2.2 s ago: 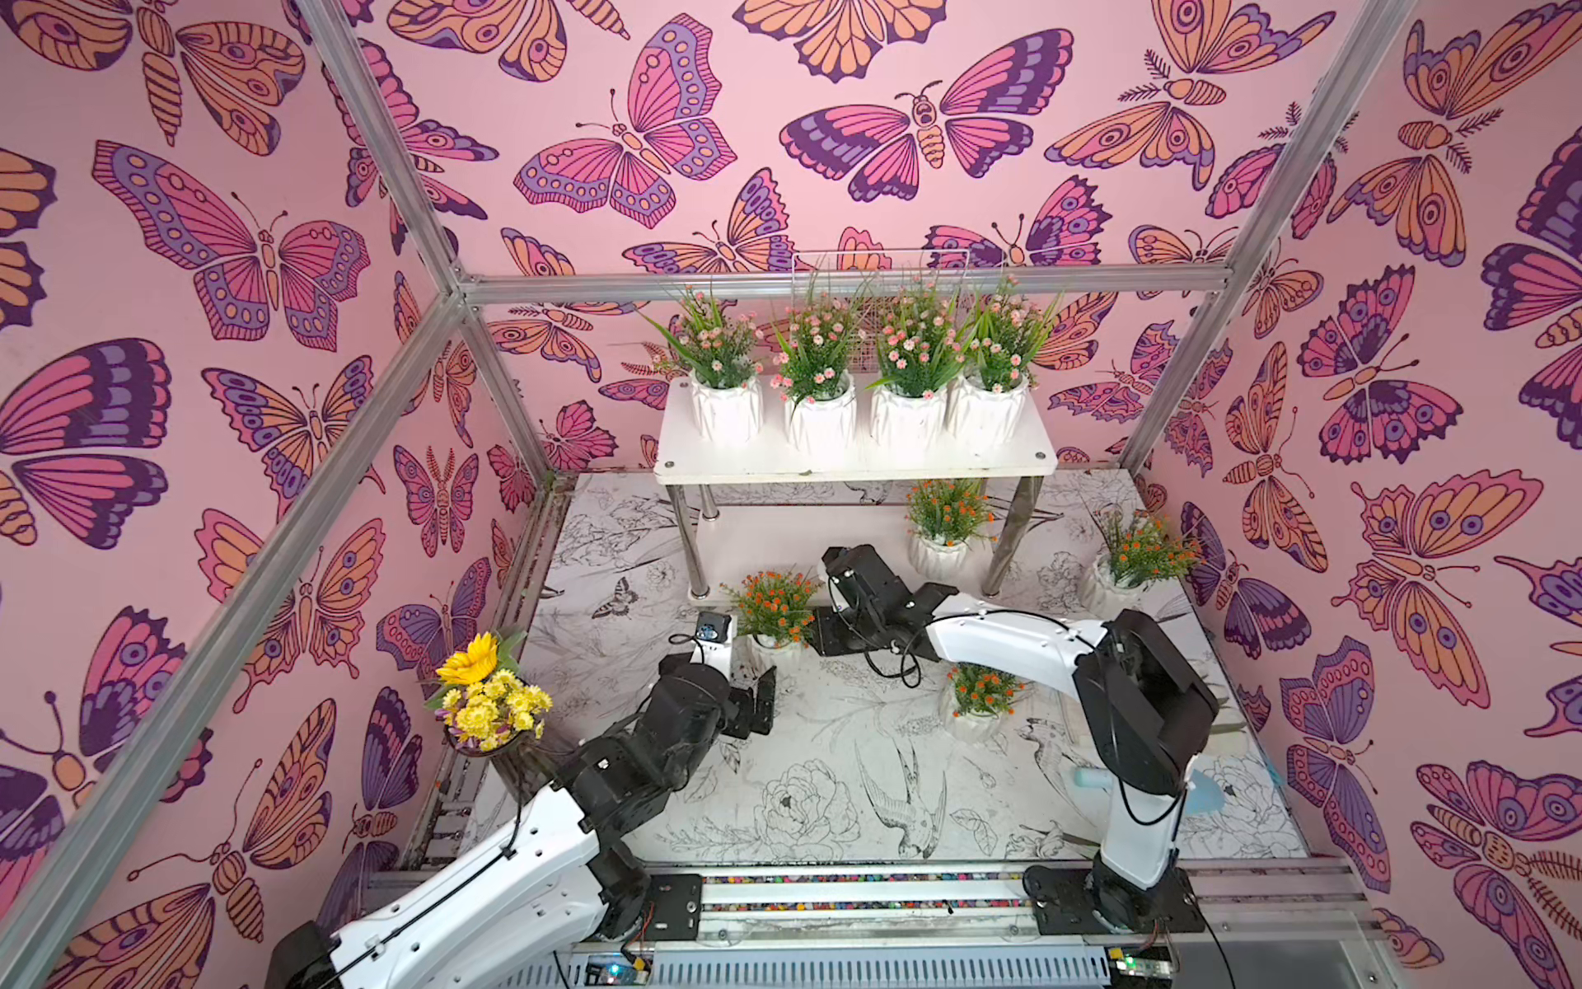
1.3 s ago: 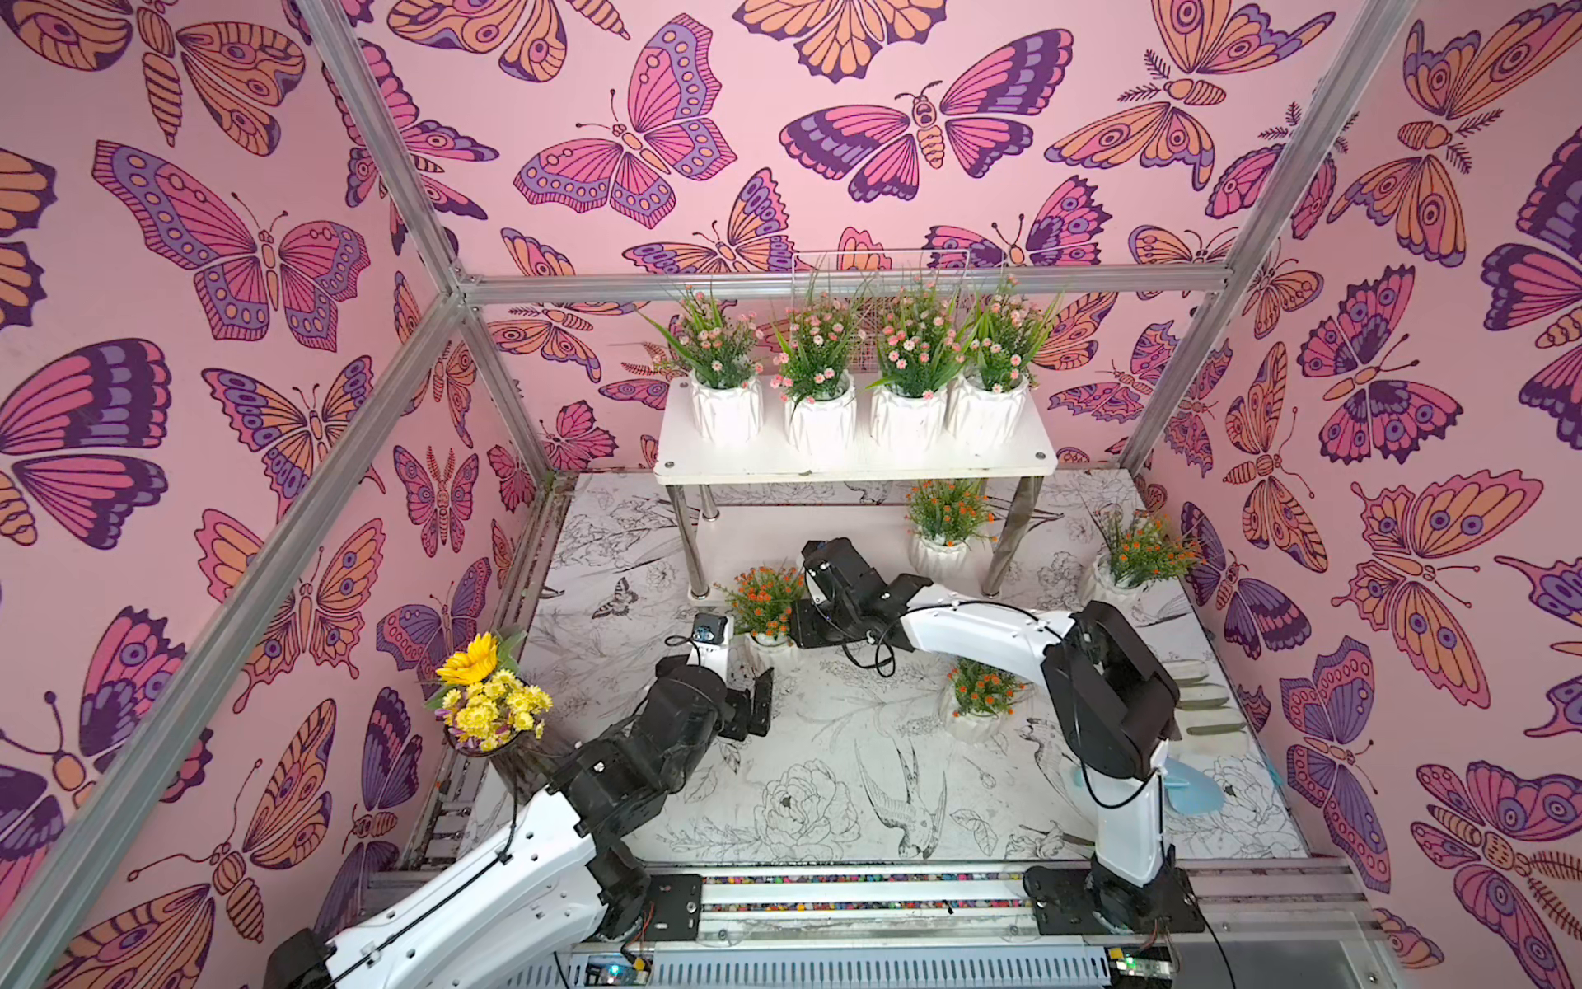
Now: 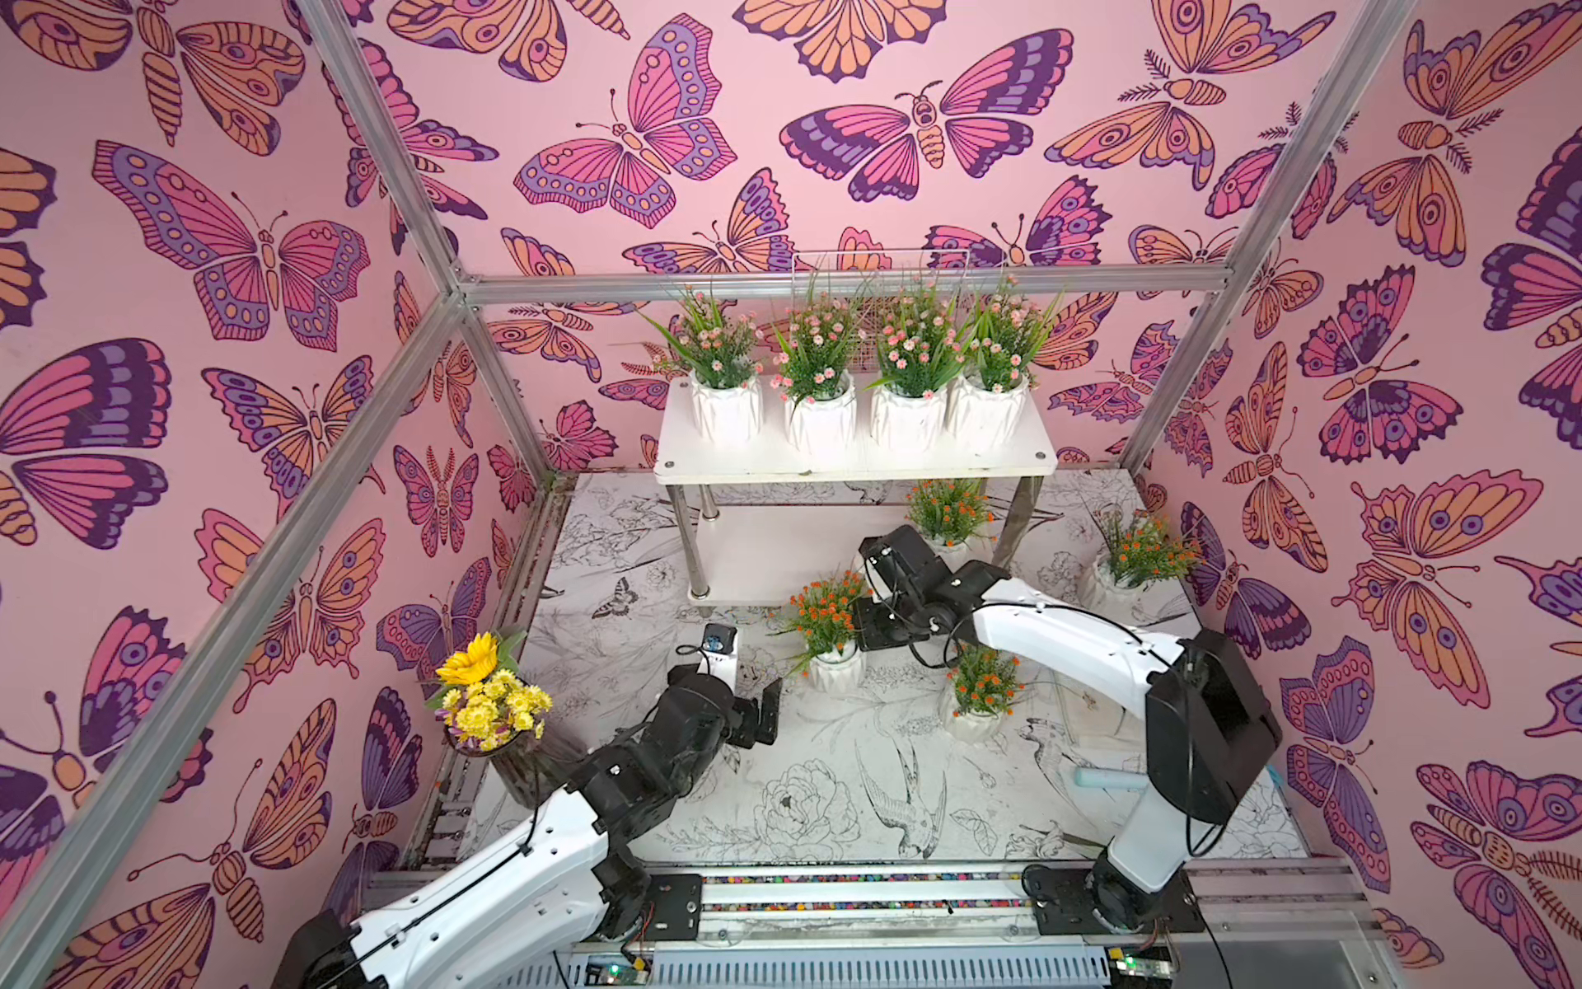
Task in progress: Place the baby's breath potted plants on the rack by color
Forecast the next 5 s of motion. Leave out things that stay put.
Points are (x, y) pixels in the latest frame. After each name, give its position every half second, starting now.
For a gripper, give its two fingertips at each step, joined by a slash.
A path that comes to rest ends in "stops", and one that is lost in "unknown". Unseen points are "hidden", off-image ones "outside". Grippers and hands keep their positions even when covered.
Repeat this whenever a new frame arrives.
orange flowers in white pot: (831, 630) (837, 628) (842, 626) (840, 627) (838, 630) (839, 632) (837, 637) (838, 636) (829, 594) (797, 556) (763, 529)
robot's left gripper: (713, 665)/(779, 681) (741, 680)/(800, 703) (782, 661)/(836, 694) (807, 640)/(859, 678) (811, 640)/(863, 678) (813, 639)/(863, 676) (814, 647)/(862, 682) (809, 647)/(858, 681) (800, 604)/(854, 631) (762, 569)/(818, 582) (737, 550)/(793, 551)
robot's right gripper: (854, 630)/(858, 629) (868, 613)/(872, 613) (861, 628)/(865, 628) (855, 633)/(859, 633) (854, 636)/(858, 636) (854, 636)/(858, 636) (847, 643)/(848, 643) (879, 630)/(885, 630) (943, 642)/(956, 642) (970, 664)/(984, 665) (976, 676)/(989, 678)

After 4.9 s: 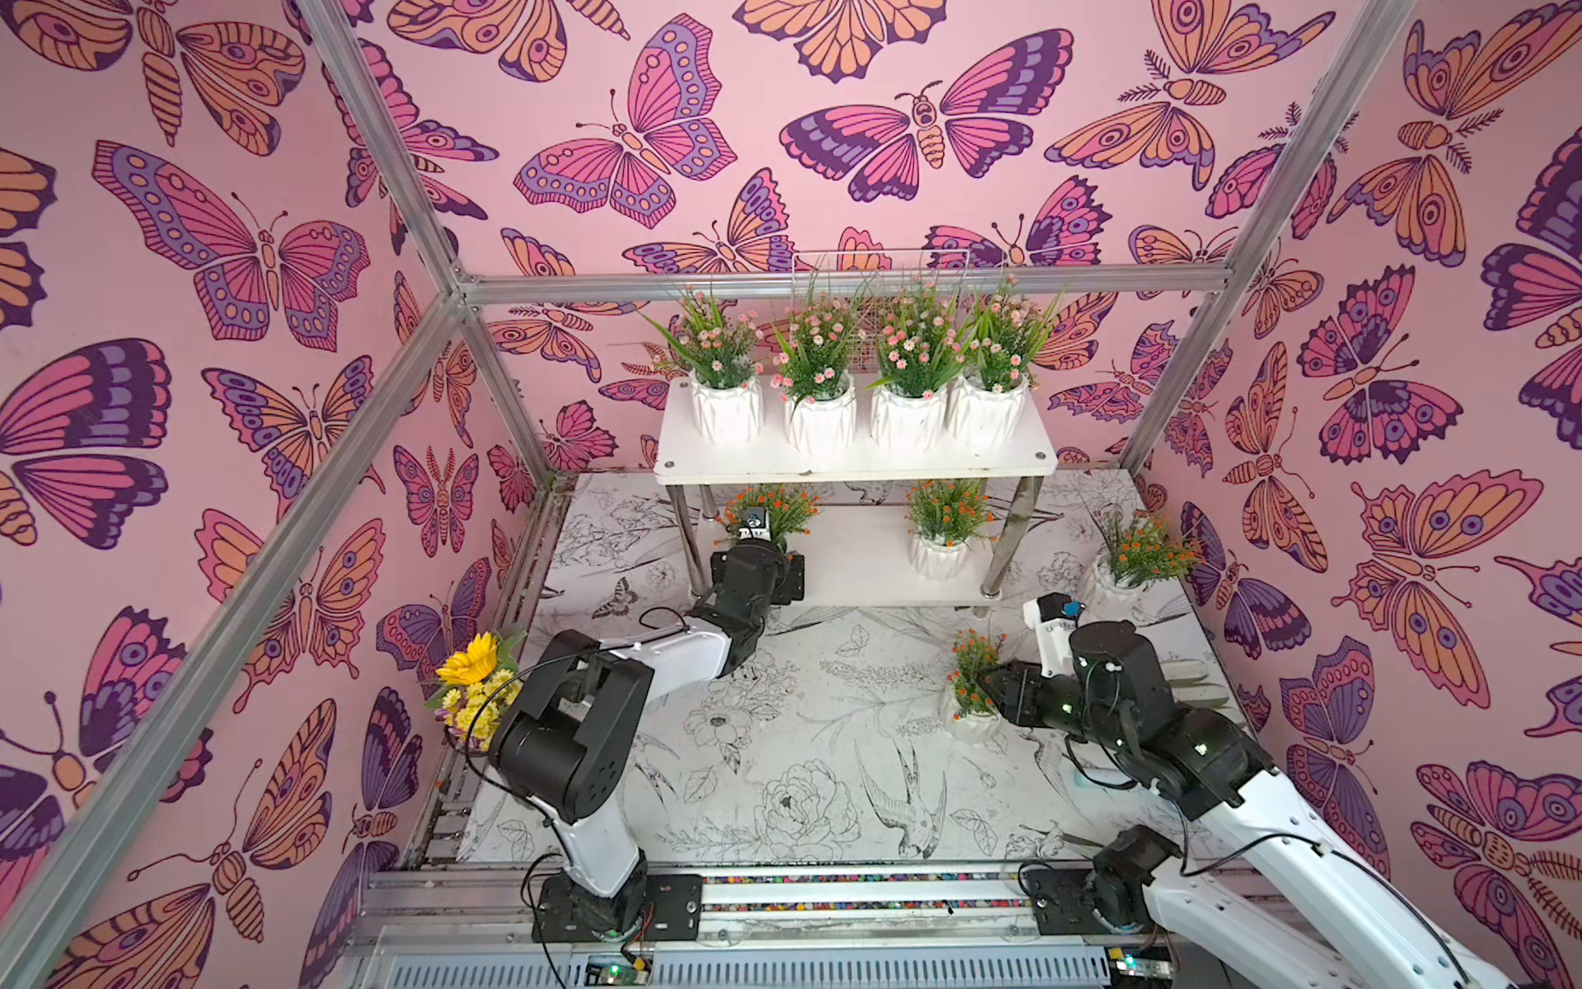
robot's left gripper: (739, 553)/(795, 556) (721, 539)/(776, 532) (719, 538)/(775, 527) (717, 539)/(774, 525) (722, 541)/(780, 527) (733, 558)/(793, 551) (747, 577)/(811, 577) (763, 586)/(829, 597) (761, 594)/(827, 610) (770, 603)/(835, 621) (773, 603)/(837, 623)
robot's right gripper: (976, 675)/(989, 676) (978, 683)/(991, 685) (982, 686)/(995, 688) (984, 686)/(997, 687) (986, 685)/(1000, 687) (996, 684)/(1012, 686) (1052, 670)/(1069, 676) (1044, 697)/(1057, 702) (1016, 704)/(1026, 709) (1004, 696)/(1014, 700) (1002, 695)/(1012, 699)

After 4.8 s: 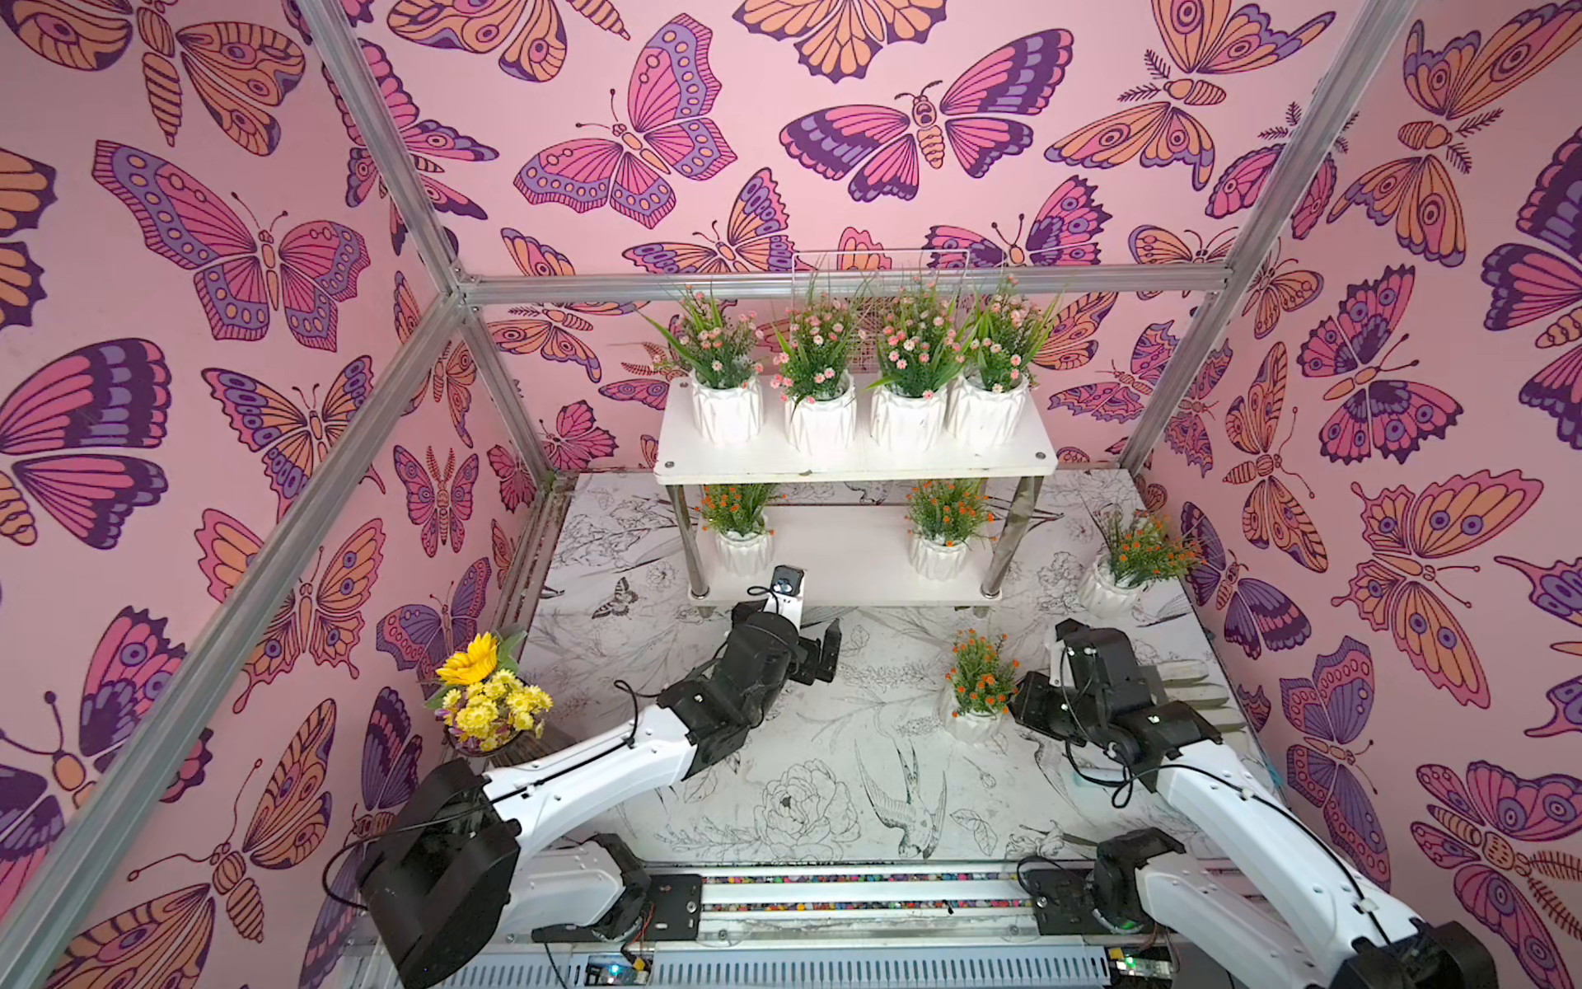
orange flowers in white pot: (981, 682) (979, 680) (974, 675) (968, 674) (955, 667) (932, 659) (919, 658) (913, 656) (911, 654) (910, 653) (882, 638)
robot's left gripper: (773, 603)/(837, 623) (778, 604)/(841, 626) (787, 607)/(848, 635) (800, 628)/(856, 664) (824, 656)/(871, 702) (852, 671)/(896, 720) (885, 655)/(932, 708) (884, 645)/(935, 693) (885, 643)/(933, 686) (881, 643)/(930, 685) (850, 632)/(900, 665)
robot's right gripper: (1003, 696)/(1012, 700) (997, 695)/(1007, 699) (992, 689)/(1001, 692) (991, 686)/(995, 687) (980, 673)/(983, 674) (954, 658)/(958, 659) (936, 659)/(940, 660) (931, 656)/(934, 657) (929, 654)/(932, 655) (928, 653)/(931, 654) (963, 641)/(972, 643)

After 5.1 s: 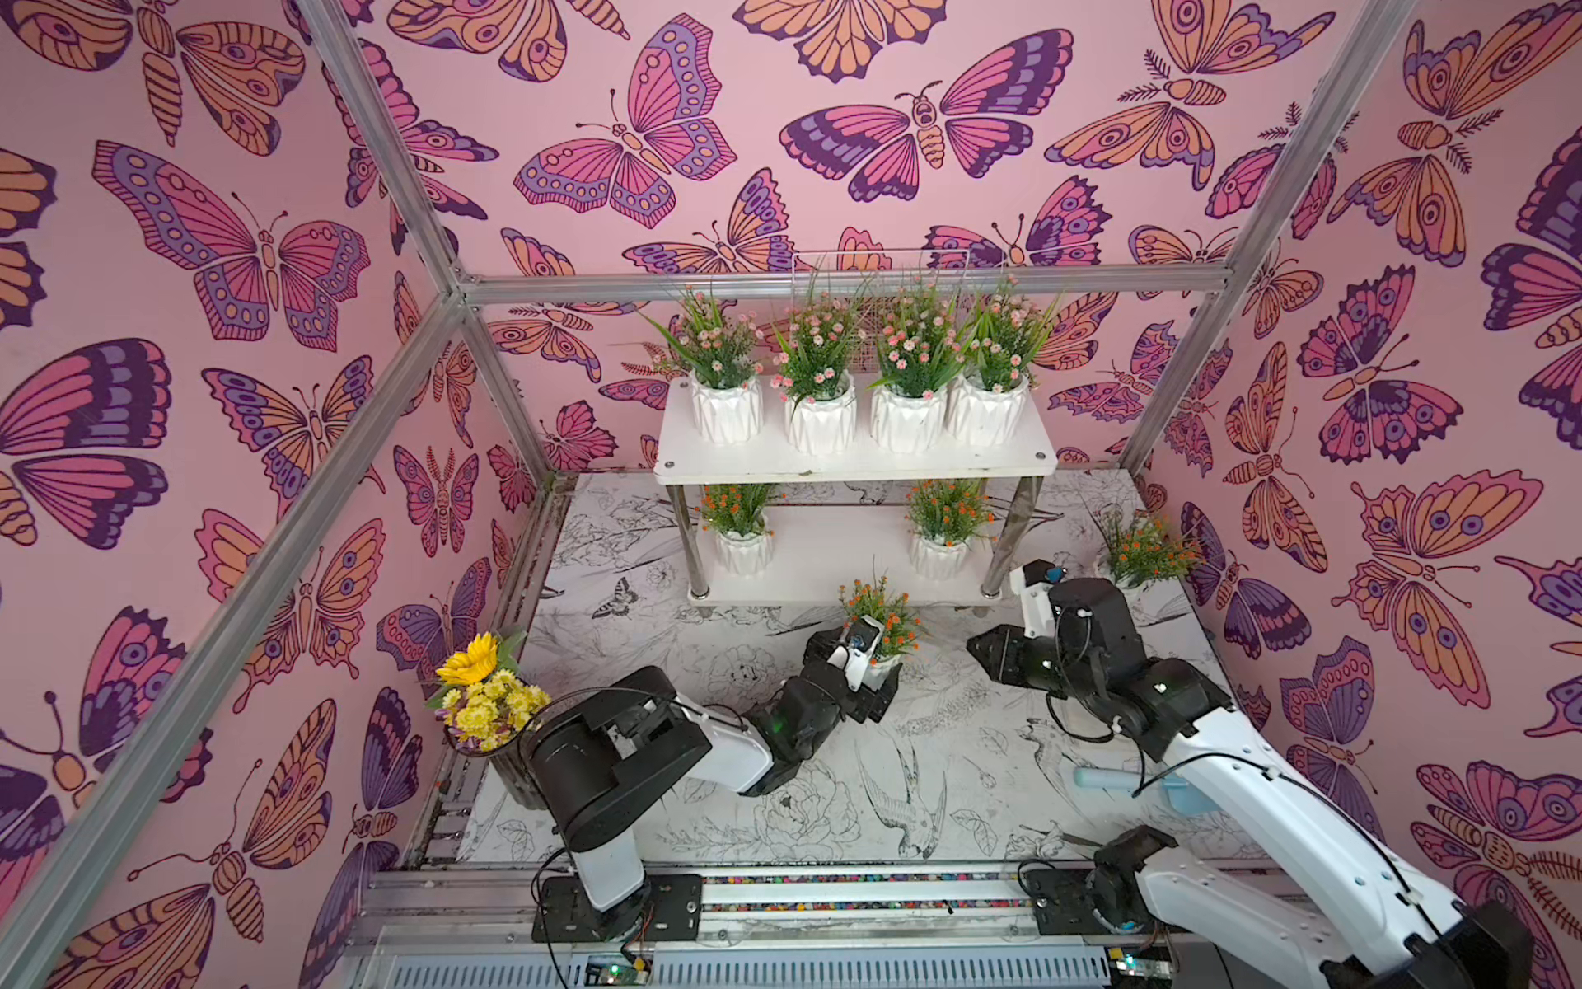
orange flowers in white pot: (878, 635) (845, 581) (821, 539) (811, 534) stops
robot's left gripper: (848, 631)/(898, 664) (820, 585)/(874, 608) (798, 546)/(852, 559) (790, 541)/(844, 549) (781, 537)/(835, 539) (776, 535)/(835, 534) (776, 545)/(835, 546) (794, 562)/(856, 570) (832, 601)/(890, 624) (857, 634)/(911, 664) (863, 639)/(916, 672)
robot's right gripper: (968, 643)/(977, 645) (976, 661)/(986, 663) (979, 667)/(988, 669) (980, 680)/(989, 682) (980, 684)/(990, 686) (981, 684)/(991, 687) (984, 683)/(995, 686) (1029, 657)/(1042, 664) (1096, 628)/(1114, 644) (1142, 599)/(1156, 618) (1141, 590)/(1149, 602)

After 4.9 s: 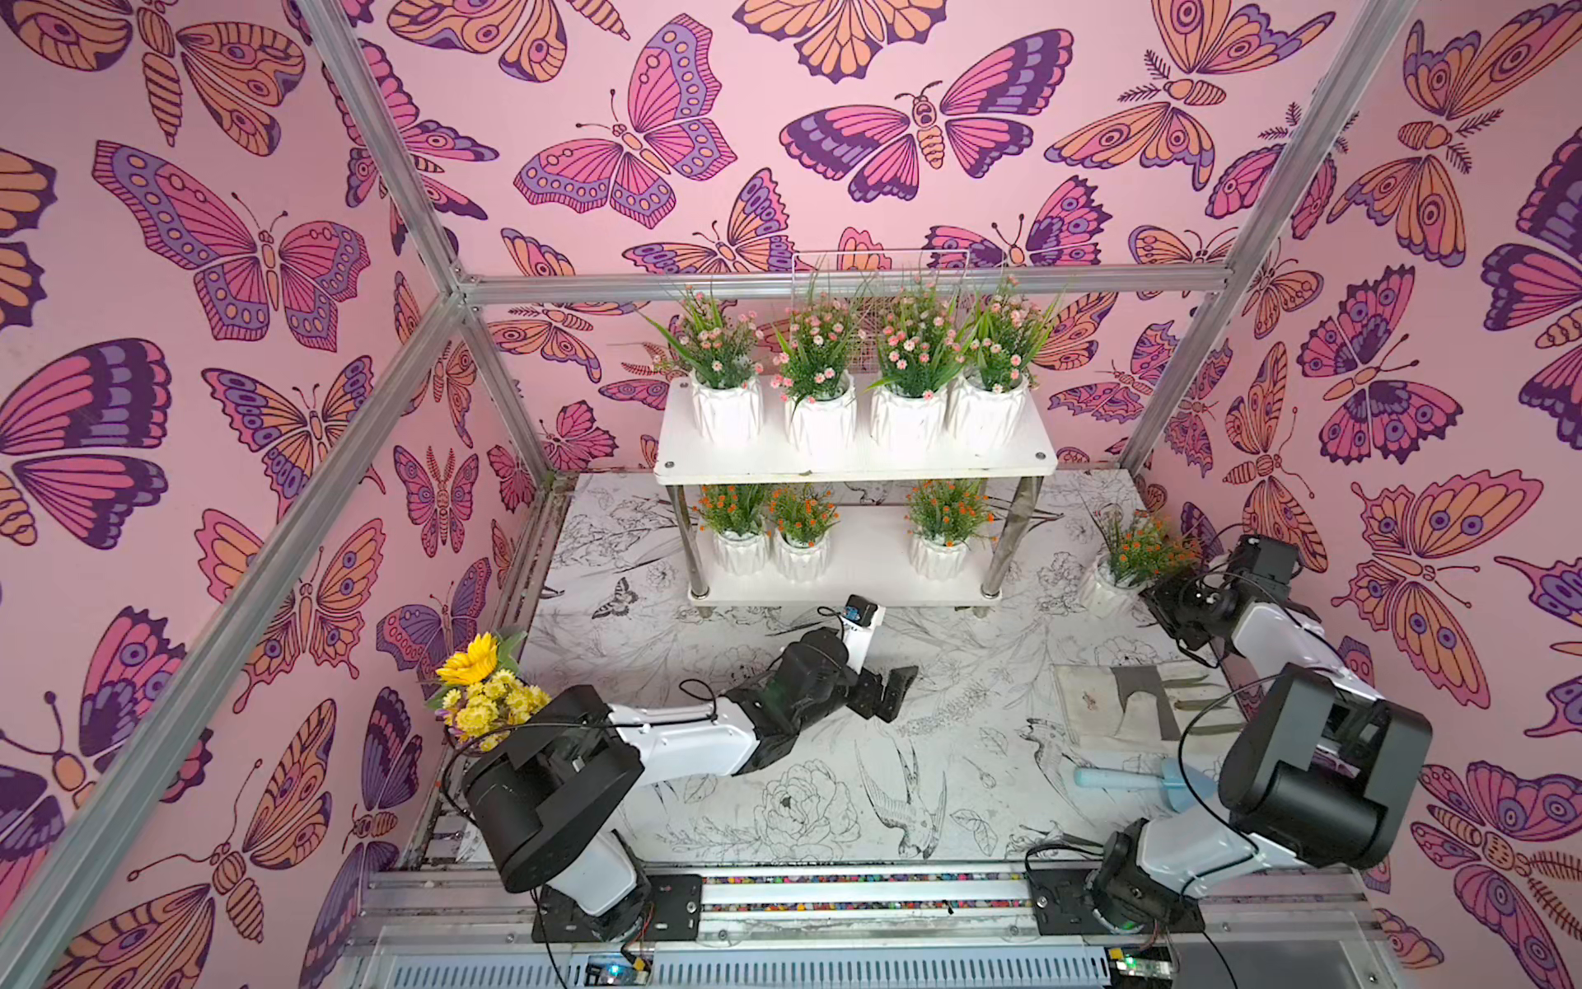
orange flowers in white pot: (1135, 561) (1134, 561) (1132, 561) (1129, 561) (1128, 561) (1120, 563) (1098, 577) (1063, 606) (1011, 643) (996, 653) (958, 652)
robot's left gripper: (863, 639)/(916, 671) (863, 640)/(917, 672) (865, 642)/(918, 674) (865, 644)/(918, 676) (865, 646)/(918, 677) (865, 646)/(918, 678) (865, 646)/(918, 677) (866, 642)/(919, 674) (864, 640)/(917, 673) (855, 650)/(908, 684) (858, 671)/(904, 713)
robot's right gripper: (1143, 591)/(1151, 604) (1140, 585)/(1147, 596) (1141, 585)/(1147, 594) (1135, 582)/(1141, 589) (1132, 583)/(1139, 590) (1137, 581)/(1140, 584) (1124, 588)/(1126, 590) (1083, 623)/(1086, 626) (1033, 658)/(1036, 660) (1016, 668)/(1020, 669) (981, 675)/(984, 675)

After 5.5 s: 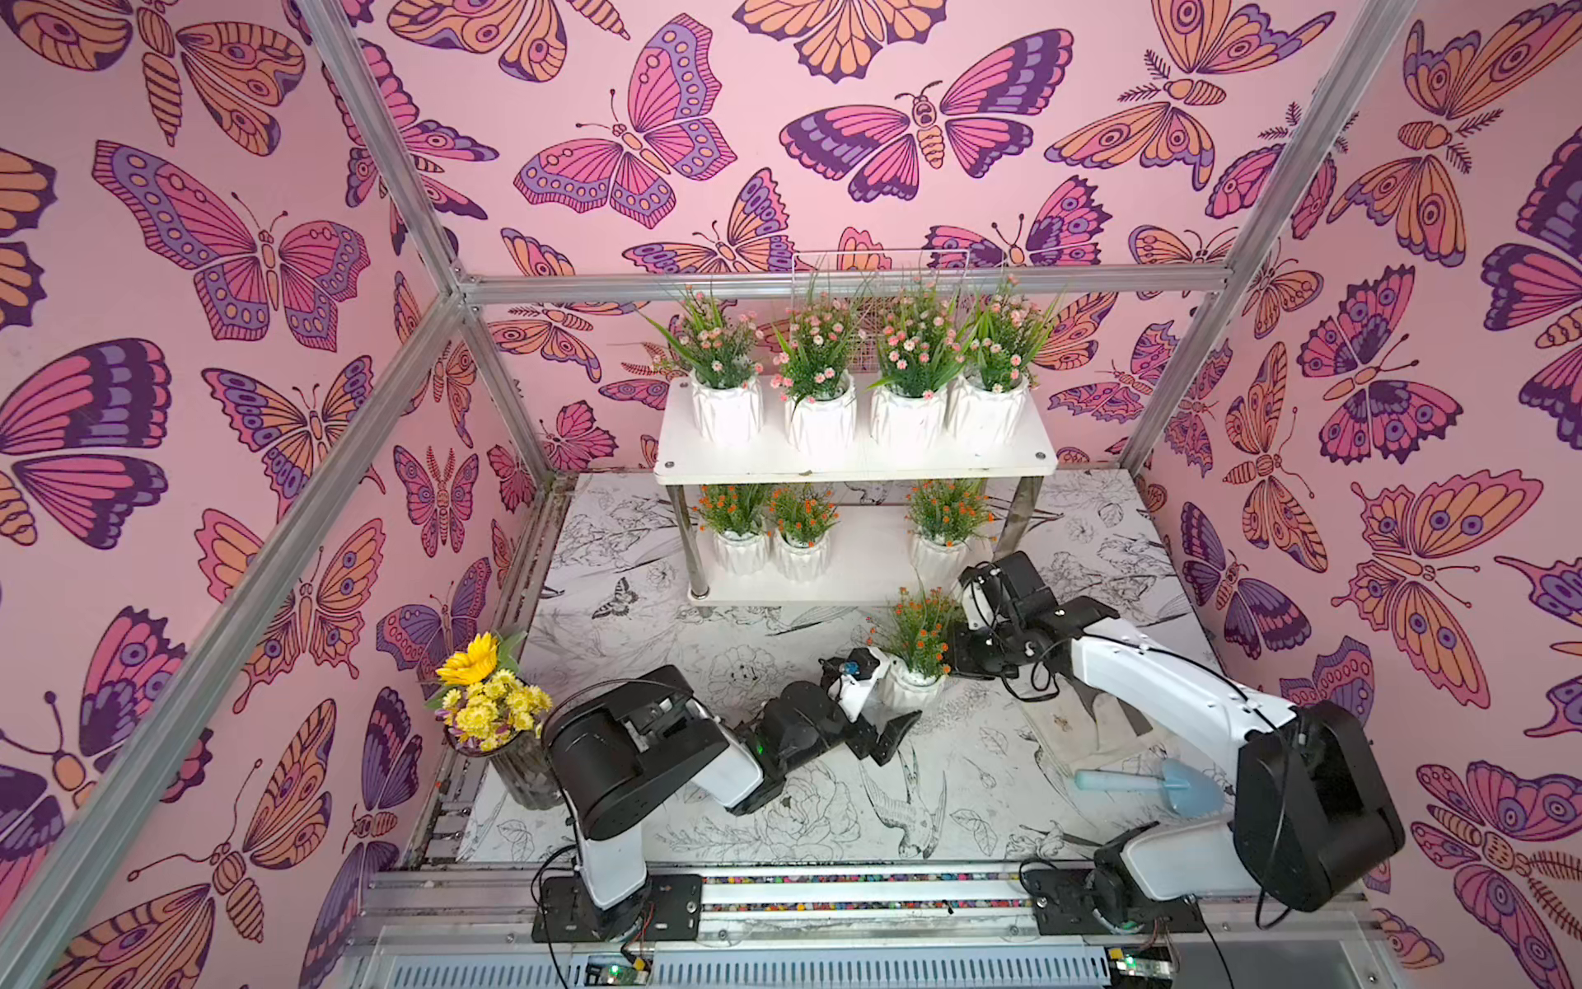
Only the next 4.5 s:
orange flowers in white pot: (920, 650) (912, 650) (908, 650) (907, 650) (907, 652) (907, 635) (905, 597) (898, 565) (888, 538) (883, 532)
robot's left gripper: (877, 668)/(921, 715) (881, 654)/(930, 699) (882, 655)/(931, 699) (884, 655)/(929, 695) (882, 658)/(927, 698) (878, 647)/(925, 686) (878, 606)/(928, 639) (870, 579)/(921, 609) (862, 547)/(915, 570) (859, 543)/(912, 560)
robot's right gripper: (938, 660)/(941, 661) (926, 666)/(929, 667) (922, 668)/(925, 668) (922, 666)/(925, 666) (924, 651)/(935, 652) (994, 638)/(1012, 643) (1023, 660)/(1043, 666) stops

